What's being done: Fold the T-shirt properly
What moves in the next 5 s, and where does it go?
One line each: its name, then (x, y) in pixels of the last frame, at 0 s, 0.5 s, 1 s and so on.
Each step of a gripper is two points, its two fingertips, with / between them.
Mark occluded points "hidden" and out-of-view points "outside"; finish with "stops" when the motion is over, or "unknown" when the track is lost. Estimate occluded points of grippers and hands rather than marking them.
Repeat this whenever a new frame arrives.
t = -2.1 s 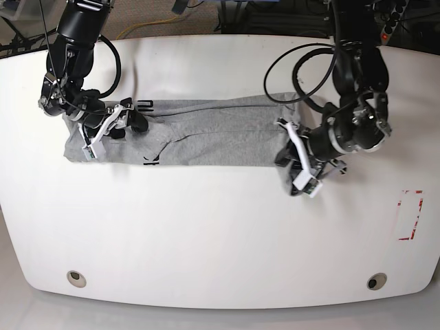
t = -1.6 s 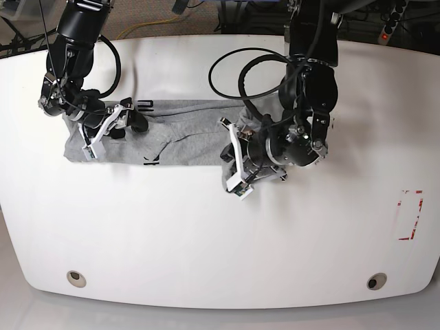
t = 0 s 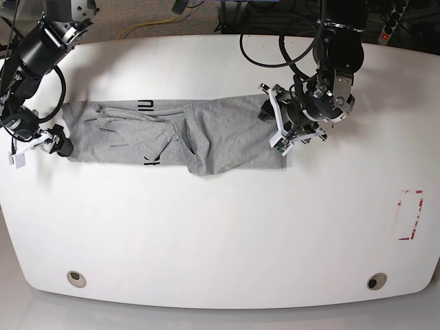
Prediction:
gray T-shirt with black lettering: (176, 135) (178, 135) (177, 136) (174, 142) (191, 145) (215, 143) (223, 140) (226, 135) (228, 132) stops
robot's left gripper: (276, 138)/(257, 123) (272, 132)/(269, 129) (271, 131)/(267, 128) (266, 136)/(263, 133) (258, 134)/(254, 131) (258, 132)/(254, 130) (258, 132)/(254, 129) (288, 148)/(279, 141) (373, 138)/(363, 133) (372, 138)/(362, 132) (369, 124)/(359, 118)
robot's right gripper: (69, 157)/(53, 150) (81, 143)/(65, 132) (101, 136)/(98, 135) (86, 152)/(85, 152) (136, 167)/(134, 167) (216, 155)/(214, 156) (239, 148)/(221, 160) (236, 147)/(212, 165) (236, 120)/(213, 139) (270, 127)/(249, 153) (283, 130)/(267, 154)

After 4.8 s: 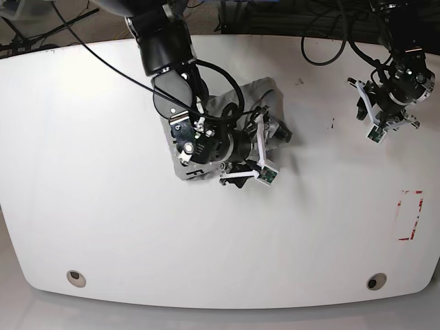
gray T-shirt with black lettering: (226, 130) (225, 131) (226, 135) (227, 135) (228, 135) (235, 133) (247, 129) (259, 125) (265, 124) (266, 132) (272, 142)
robot's left gripper: (370, 129)/(360, 123) (366, 121)/(356, 115) (365, 116)/(355, 111) (364, 114)/(354, 108) (315, 129)/(307, 120) (256, 146)/(248, 136) (271, 125)/(264, 116) (312, 131)/(304, 122) (305, 112)/(297, 103) (299, 112)/(291, 103) (309, 170)/(302, 161)
robot's right gripper: (282, 138)/(262, 165) (272, 139)/(268, 144) (264, 165)/(262, 167) (267, 163)/(257, 175) (227, 186)/(197, 206) (189, 172)/(177, 178) (187, 168)/(176, 173) (172, 180)/(160, 186) (214, 161)/(203, 171) (216, 155)/(206, 163) (201, 136)/(190, 145)

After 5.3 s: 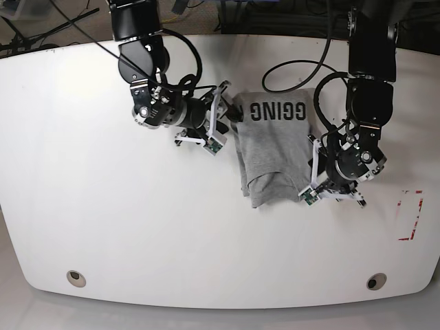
gray T-shirt with black lettering: (276, 146) (284, 145) (283, 143) (324, 137) (391, 128) (433, 122) stops
robot's left gripper: (319, 190)/(311, 180) (318, 172)/(309, 162) (297, 168)/(268, 152) (313, 151)/(286, 142) (411, 140)/(386, 133) outside/(431, 123) (418, 170)/(395, 160) (350, 165)/(325, 157) (330, 87)/(303, 80) (327, 10)/(300, 3) outside
robot's right gripper: (233, 122)/(223, 132) (250, 122)/(240, 133) (195, 139)/(183, 147) (175, 147)/(163, 153) (171, 146)/(159, 152) (171, 151)/(158, 158) (157, 168)/(144, 175) (111, 157)/(97, 160) (126, 94)/(112, 98) (133, 29)/(120, 34) outside

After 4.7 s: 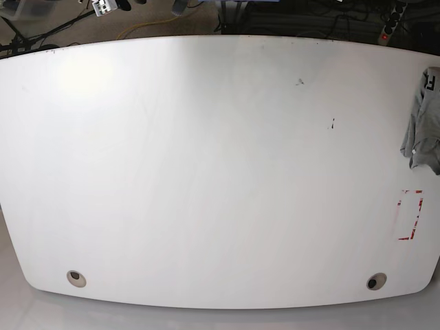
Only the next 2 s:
robot's left gripper: outside outside outside (314, 3)/(298, 3) (315, 11)/(298, 11)
robot's right gripper: (142, 2)/(129, 7) outside outside outside (159, 6)/(148, 6)

